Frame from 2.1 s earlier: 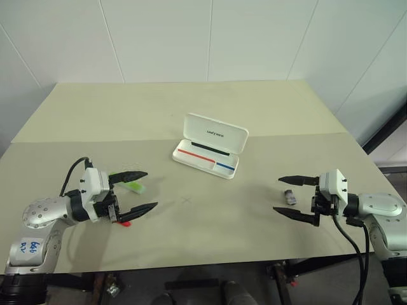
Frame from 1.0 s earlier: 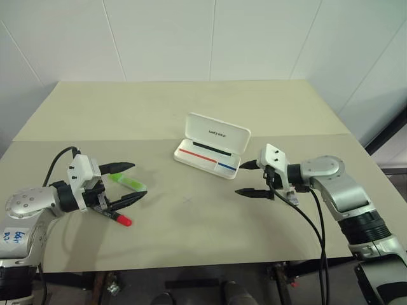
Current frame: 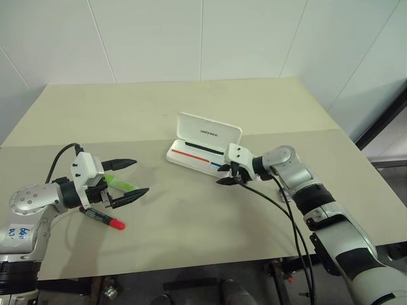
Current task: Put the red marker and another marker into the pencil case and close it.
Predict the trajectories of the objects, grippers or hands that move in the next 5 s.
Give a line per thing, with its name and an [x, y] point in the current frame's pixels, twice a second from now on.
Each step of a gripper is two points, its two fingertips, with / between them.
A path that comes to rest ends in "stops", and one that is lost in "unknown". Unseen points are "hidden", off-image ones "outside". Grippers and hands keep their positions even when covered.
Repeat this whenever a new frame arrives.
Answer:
white pencil case: [205, 146] [202, 145] [199, 147] [199, 163] [206, 187] stops
left gripper: [137, 161]/[149, 189] [135, 163]/[148, 189] [135, 161]/[148, 189] [133, 162]/[146, 189] [132, 164]/[145, 191] [132, 164]/[145, 190] [133, 164]/[146, 191] [128, 168]/[141, 195] [110, 178]/[126, 205] [88, 192]/[113, 214] [79, 206]/[112, 207]
right gripper: [218, 170]/[216, 182] [216, 172]/[214, 177] [215, 173]/[213, 179] [220, 191]/[220, 197] [232, 212]/[233, 218] [231, 213]/[233, 221] [227, 210]/[232, 225] [231, 197]/[236, 219] [239, 177]/[243, 209] [232, 175]/[237, 206] [229, 178]/[234, 209]

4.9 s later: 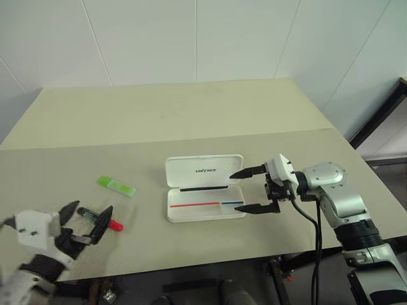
white pencil case: [205, 189] [207, 187] [207, 187] [207, 187] [207, 187] [207, 187] [209, 189] [214, 189] stops
black marker with red cap: [100, 219] [102, 217] [102, 217] [102, 215] [100, 216] [105, 194] [145, 181] [175, 185] [198, 191] [208, 195] [214, 196]
green highlighter: [117, 186] [118, 185] [118, 185] [118, 185] [120, 184] [120, 184] [121, 184] hidden [127, 181] stops
left gripper: [79, 201]/[113, 206] [79, 224]/[111, 211] [85, 224]/[118, 211] [95, 226]/[122, 213] [97, 220]/[106, 218] [100, 200]/[110, 198] [140, 184]/[148, 189] [171, 183]/[175, 191] [195, 188]/[196, 197] [206, 192]/[207, 200] [210, 191]/[212, 204]
right gripper: [229, 177]/[234, 208] [230, 179]/[235, 211] [229, 180]/[235, 212] [229, 180]/[235, 212] [230, 180]/[236, 212] [230, 179]/[236, 210] [233, 168]/[237, 202] [242, 171]/[242, 206] [248, 173]/[246, 207] [252, 174]/[248, 208] [252, 174]/[247, 208]

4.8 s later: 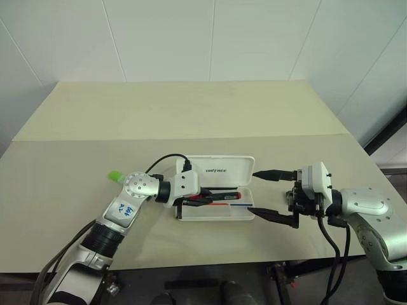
green highlighter: [127, 182] [126, 182] [126, 182] [126, 182] [127, 181] [128, 180] [130, 177] [130, 175] [120, 173] stops
left gripper: [212, 193]/[213, 201] [206, 188]/[210, 207] [201, 182]/[207, 213] [133, 184]/[156, 189] [113, 189]/[143, 183] [125, 190]/[154, 186] [127, 187]/[156, 183] [127, 185]/[154, 181] [123, 185]/[138, 182] [117, 183]/[134, 178] [112, 181]/[137, 171]
right gripper: [252, 175]/[247, 208] [252, 173]/[247, 207] [252, 172]/[248, 205] [245, 172]/[243, 204] [242, 172]/[242, 205] stops

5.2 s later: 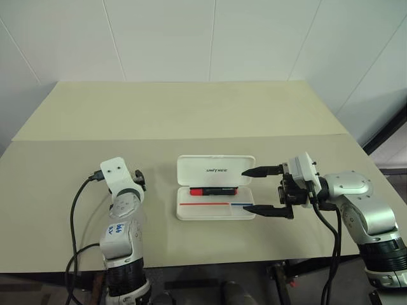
green highlighter: hidden [120, 171] hidden hidden [127, 158] [140, 132] [183, 123] [217, 158] [217, 195] [208, 211] [208, 211]
left gripper: [113, 181]/[138, 170] [114, 182]/[141, 171] [116, 179]/[140, 169] [123, 178]/[135, 173] [123, 166]/[134, 163] [131, 139]/[141, 141] [170, 128]/[177, 138] [203, 155]/[205, 169] [204, 189]/[205, 201] [196, 204]/[197, 217] [197, 204]/[197, 216]
right gripper: [241, 174]/[242, 208] [240, 173]/[241, 207] [240, 174]/[241, 207] [240, 175]/[241, 207] [240, 174]/[241, 207] [242, 171]/[242, 205] [253, 161]/[249, 194] [274, 159]/[269, 191] [282, 168]/[277, 200] [279, 170]/[273, 202] [277, 170]/[271, 203]

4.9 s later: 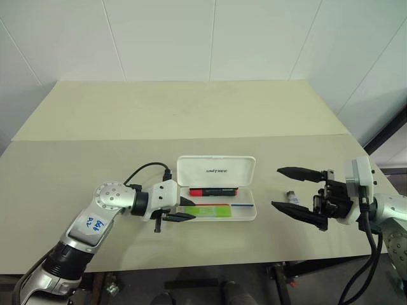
small grey eraser: [293, 198] [293, 198] [293, 198] [292, 198] [291, 198] [291, 196] [293, 188] [276, 194] [255, 202] [242, 207] [243, 208]
left gripper: [196, 205]/[196, 217] [199, 202]/[200, 215] [203, 192]/[206, 219] [202, 182]/[205, 215] [191, 168]/[193, 202] [183, 159]/[185, 194] [183, 159]/[186, 195] [183, 166]/[185, 202] [182, 176]/[183, 211] [182, 181]/[183, 216] [182, 180]/[183, 215]
right gripper: [277, 170]/[271, 203] [277, 170]/[270, 202] [274, 171]/[267, 203] [282, 179]/[267, 200] [295, 185]/[275, 197] [302, 188]/[281, 196] [292, 182]/[284, 185] [272, 188]/[268, 193] [250, 198]/[247, 204] [236, 203]/[236, 213] [237, 188]/[238, 212]

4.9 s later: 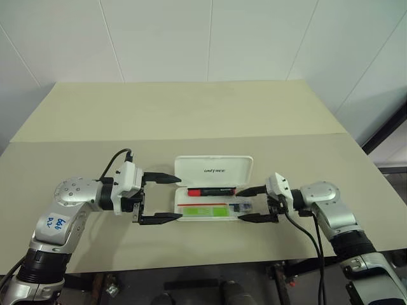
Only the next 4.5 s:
white pencil case: [214, 188] [214, 188] [214, 188] [215, 188] [215, 188] [215, 194] [215, 201] stops
left gripper: [182, 180]/[183, 215] [181, 179]/[182, 212] [172, 177]/[173, 194] [167, 152]/[168, 154] [178, 153]/[179, 155] [187, 175]/[188, 177] [197, 197]/[197, 198] [203, 206]/[204, 208] [187, 189]/[188, 196] [158, 164]/[165, 185]
right gripper: [235, 194]/[238, 217] [244, 164]/[241, 191] [272, 170]/[268, 198] [273, 168]/[270, 198] [273, 168]/[270, 198] [274, 173]/[270, 202] [275, 178]/[270, 207] [275, 180]/[268, 208] [273, 172]/[266, 200] [274, 160]/[267, 187]

